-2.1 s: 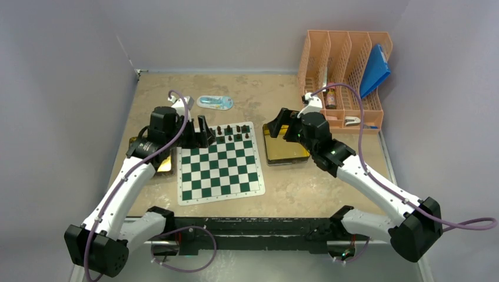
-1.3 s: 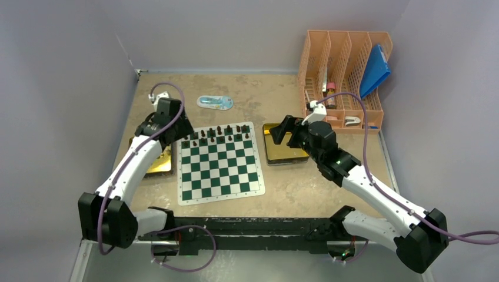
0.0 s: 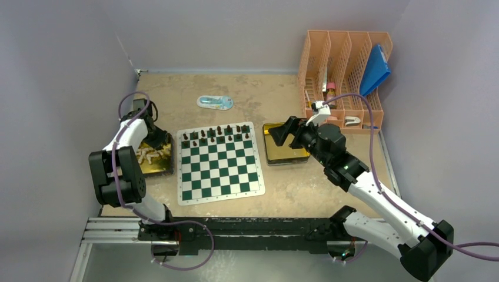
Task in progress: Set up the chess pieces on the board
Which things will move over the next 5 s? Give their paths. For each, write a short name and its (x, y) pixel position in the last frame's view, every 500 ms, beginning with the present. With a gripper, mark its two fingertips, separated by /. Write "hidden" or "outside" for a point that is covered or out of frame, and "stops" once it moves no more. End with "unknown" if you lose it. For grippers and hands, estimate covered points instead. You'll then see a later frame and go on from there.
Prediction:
robot's left gripper: (162, 147)/(165, 144) (163, 150)/(167, 145) (165, 151)/(167, 148) (157, 146)/(159, 144) (159, 129)/(161, 127) (215, 130)/(217, 130) (247, 157)/(249, 158) (252, 172)/(254, 173) (254, 176)/(256, 177) (250, 175)/(257, 178) (249, 168)/(261, 172)
robot's right gripper: (270, 129)/(289, 128) (271, 129)/(289, 129) (271, 129)/(290, 129) (271, 130)/(290, 129) (273, 131)/(292, 130) (278, 133)/(298, 132) (282, 132)/(302, 132) (287, 132)/(307, 132) stops

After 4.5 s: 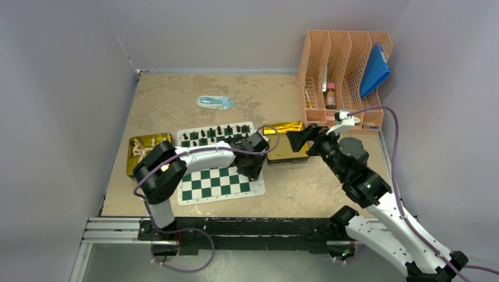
robot's left gripper: (250, 175)/(258, 178) (249, 167)/(260, 171) (216, 138)/(229, 136) (159, 135)/(166, 127) (152, 155)/(155, 148) (148, 160)/(151, 153) (147, 158)/(149, 152) (148, 159)/(150, 153) (149, 159)/(152, 152) (149, 153)/(151, 147) (152, 157)/(153, 151)

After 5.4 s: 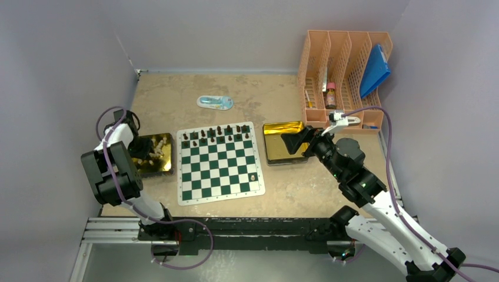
white chess pawn: hidden hidden hidden (158, 146) (166, 143) (176, 138) (183, 135) (187, 135) (189, 135) stops
robot's left gripper: (151, 159)/(153, 153) (152, 159)/(153, 156) (153, 154)/(153, 151) (156, 148)/(157, 145) (164, 144)/(165, 141) (175, 139)/(175, 136) (183, 135)/(183, 131) (187, 134)/(187, 131) (188, 134)/(189, 131) stops
robot's right gripper: (283, 134)/(302, 132) (284, 133)/(303, 131) (282, 130)/(300, 128) (258, 126)/(272, 120) (219, 136)/(228, 122) (210, 145)/(217, 129) (194, 150)/(200, 135) (188, 144)/(193, 132) (184, 144)/(187, 137) (186, 141)/(190, 133) (186, 142)/(192, 133)

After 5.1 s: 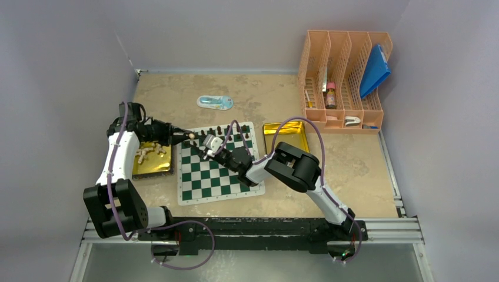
white chess pawn: (192, 136) (191, 136) (216, 136) hidden hidden hidden hidden hidden hidden hidden (243, 182)
robot's left gripper: (191, 135)/(191, 132) (190, 135)/(191, 132) (190, 123)/(192, 121) (192, 122)/(194, 122) (179, 123)/(182, 122) (173, 123)/(176, 122) stops
robot's right gripper: (187, 142)/(191, 135) (195, 144)/(196, 142) (223, 145)/(224, 143) (227, 163)/(228, 161) (242, 185)/(244, 184) (247, 191)/(248, 189) (245, 191)/(247, 189) (246, 192)/(248, 189) (245, 190)/(247, 187) (244, 187)/(245, 186) (244, 180)/(245, 179)

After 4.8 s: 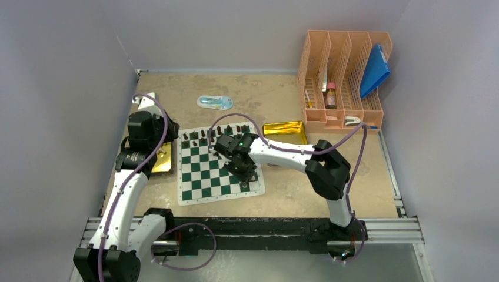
white chess piece: hidden hidden hidden hidden hidden hidden (189, 132) (198, 128) (207, 133) (213, 141) (215, 139)
robot's left gripper: (175, 125)/(178, 125) (175, 125)/(178, 125) (176, 125)/(179, 125) (175, 126)/(178, 125) (175, 126)/(178, 125) (175, 126)/(178, 125) (184, 128)/(186, 127) (197, 129)/(198, 126) (212, 136)/(212, 134) (215, 140)/(215, 137) (215, 140)/(216, 137)
robot's right gripper: (245, 184)/(246, 182) (243, 179)/(244, 178) (245, 179)/(246, 178) (245, 178)/(246, 177) (244, 176)/(245, 175) (242, 178)/(246, 174) (232, 161)/(238, 156) (227, 145)/(232, 137) (220, 142)/(222, 134) (216, 146)/(217, 138) (212, 149)/(212, 141)

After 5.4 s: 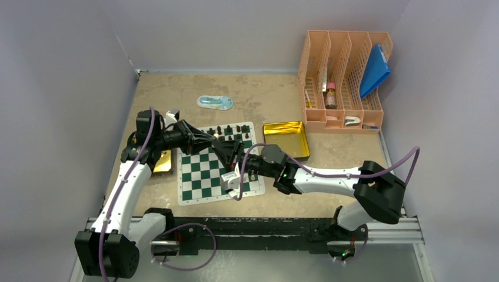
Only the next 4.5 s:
white chess piece: (216, 136) (219, 141) (221, 165) (219, 182) (215, 188) (212, 188) (214, 189) stops
robot's left gripper: (215, 141)/(216, 138) (212, 141)/(214, 132) (184, 126)/(195, 115) (156, 119)/(173, 109) (153, 119)/(171, 109) (153, 120)/(171, 109) (153, 120)/(171, 109) (153, 120)/(172, 110) (151, 122)/(167, 110) (155, 135)/(165, 125)
robot's right gripper: (211, 148)/(211, 143) (215, 148)/(215, 148) (220, 157)/(220, 156) (217, 184)/(217, 183) (213, 189)/(213, 189) (210, 188)/(210, 188) (212, 189)/(212, 188) (212, 189)/(212, 188) (212, 193)/(214, 184) (211, 184)/(217, 159)

